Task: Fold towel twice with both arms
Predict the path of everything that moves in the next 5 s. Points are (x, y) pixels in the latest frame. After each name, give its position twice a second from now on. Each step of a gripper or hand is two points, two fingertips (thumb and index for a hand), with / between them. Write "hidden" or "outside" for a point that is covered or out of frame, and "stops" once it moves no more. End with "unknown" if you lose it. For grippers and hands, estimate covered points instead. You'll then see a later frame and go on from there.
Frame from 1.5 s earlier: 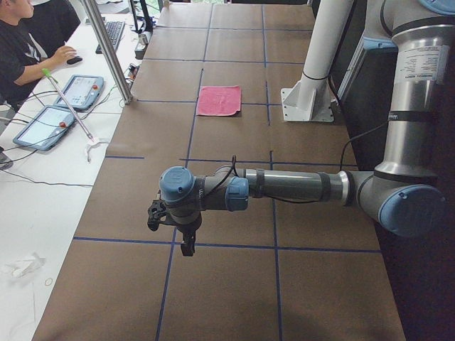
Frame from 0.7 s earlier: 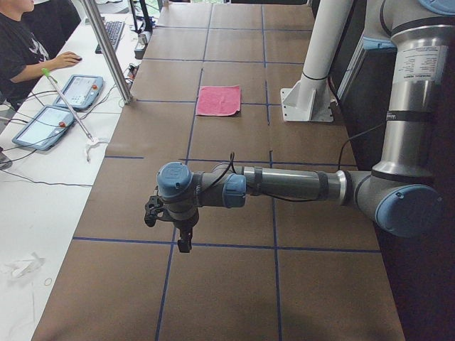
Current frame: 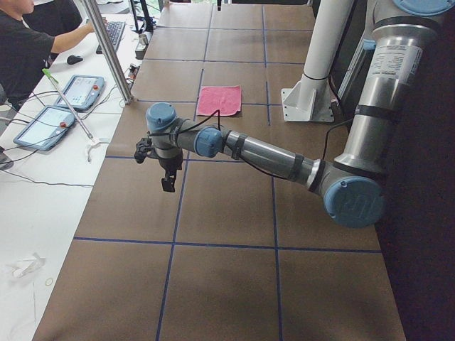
seated person's hand: (94, 26)/(100, 21) (94, 26)/(100, 21) (94, 26)/(100, 21) (86, 34)/(93, 31) (79, 42)/(85, 41) (71, 51)/(78, 52) (75, 45)/(82, 46) (80, 38)/(89, 39) (77, 49)/(85, 51) (69, 57)/(77, 60) (59, 59)/(66, 62)
robot's left gripper: (172, 195)/(179, 175) (183, 147)/(185, 130) (205, 115)/(202, 101) (223, 104)/(216, 93) (236, 100)/(226, 91) (243, 106)/(233, 98) (243, 110)/(233, 102) (242, 113)/(232, 105) (243, 115)/(233, 107) stops
robot's right gripper: (220, 10)/(220, 3) (214, 26)/(215, 19) (217, 47)/(221, 40) (226, 65)/(232, 58) (237, 73)/(244, 65) (240, 78)/(247, 70) (235, 78)/(241, 70) (230, 85)/(236, 77) (230, 89)/(237, 81) stops

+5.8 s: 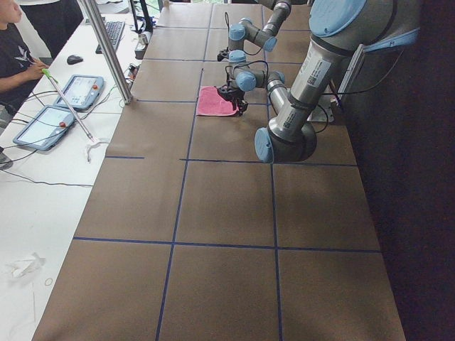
dark smartphone: hidden hidden hidden hidden (75, 18) (77, 26) (79, 36) stops
seated person's hand: (42, 63)/(48, 67) (34, 67)/(40, 71) (26, 71)/(32, 75) (20, 73)/(25, 77) (16, 71)/(21, 75) (11, 69)/(17, 72) (8, 66)/(14, 69) (11, 66)/(17, 69) (13, 68)/(19, 71) (15, 69)/(20, 72) (15, 71)/(21, 74)
standing person's left hand in image: outside outside outside outside (55, 21)/(60, 28) (64, 35)/(70, 42) (75, 54)/(82, 60) stops
standing person's right hand in image: outside outside outside outside (73, 14)/(80, 16) (75, 21)/(82, 23) (80, 30)/(87, 32) (85, 31)/(92, 31) stops

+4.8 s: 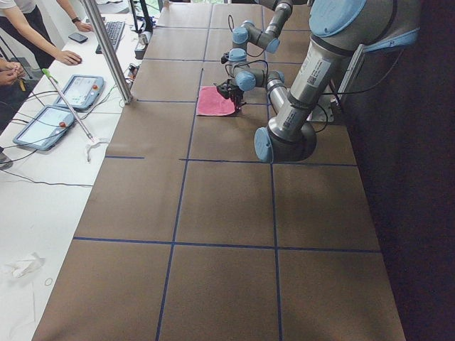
robot's left gripper: (236, 111)/(236, 111) (236, 111)/(236, 111) (235, 109)/(235, 109) (231, 106)/(231, 105) (229, 102)/(228, 102) (231, 100)/(231, 100) (232, 99)/(232, 99) (230, 98)/(230, 98) (228, 98)/(228, 98) stops
robot's right gripper: (238, 89)/(239, 88) (239, 89)/(240, 89) (238, 87)/(238, 87) (235, 84)/(235, 84) (234, 81)/(234, 81) (237, 77)/(237, 77) (236, 76)/(236, 76) (232, 74)/(232, 74) (230, 75)/(230, 75) (229, 77)/(229, 77) (227, 80)/(228, 80)

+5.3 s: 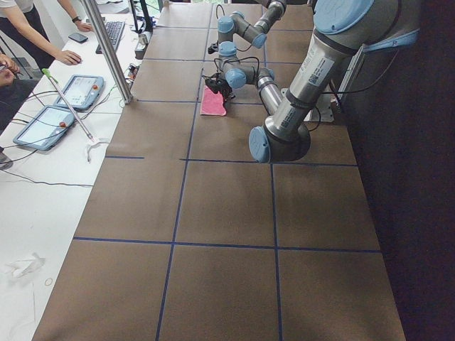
standing person's right hand in image: (85, 31)/(92, 31) (90, 25)/(98, 24) (96, 20)/(104, 18) (100, 17)/(109, 15) (101, 21)/(109, 19) (101, 24)/(110, 24) stops
robot's left gripper: (225, 103)/(225, 103) (221, 105)/(221, 105) (218, 107)/(218, 107) (214, 106)/(214, 106) (212, 106)/(212, 105) (210, 106)/(210, 106) (209, 106)/(209, 106) (208, 108)/(203, 103) (202, 107)/(192, 96) (203, 109)/(197, 95) (209, 114)/(206, 100)
robot's right gripper: (226, 81)/(226, 81) (224, 80)/(224, 80) (220, 82)/(221, 82) (218, 82)/(218, 82) (217, 81)/(217, 81) (215, 81)/(215, 81) (213, 82)/(215, 80) (206, 79)/(214, 73) (200, 71)/(209, 65) (198, 56)/(207, 51) (205, 46)/(209, 40)

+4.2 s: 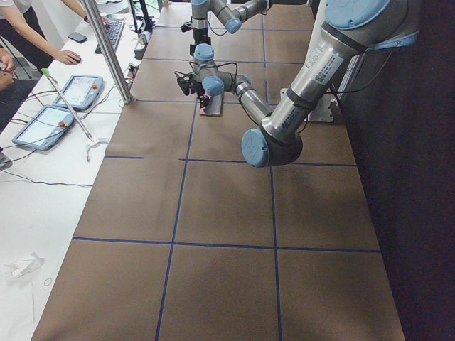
robot's left gripper: (201, 108)/(193, 95) (205, 111)/(201, 96) (210, 117)/(208, 104) (215, 119)/(214, 107) (217, 118)/(216, 110) (218, 119)/(217, 111) stops
robot's right gripper: (197, 64)/(207, 59) (202, 50)/(209, 44) (206, 44)/(209, 38) (206, 45)/(209, 38) (206, 45)/(209, 38) (205, 43)/(208, 35) (204, 39)/(206, 32) (204, 39)/(206, 31) (204, 38)/(207, 31) stops

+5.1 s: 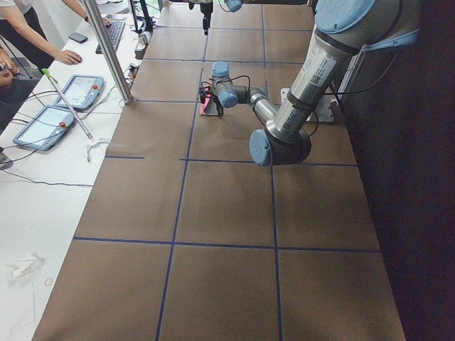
pink and grey towel: (211, 100) (211, 100) (211, 100) (211, 100) (211, 99) (210, 97) (210, 95) (211, 92) stops
robot's left gripper: (220, 117)/(219, 113) (219, 115)/(219, 111) (219, 116)/(219, 113) (218, 113)/(218, 113) (215, 106)/(215, 106) (213, 95)/(213, 95) (210, 86)/(210, 86) (216, 81)/(216, 80) (218, 80)/(218, 80) (218, 81)/(219, 79) (213, 75)/(218, 67)

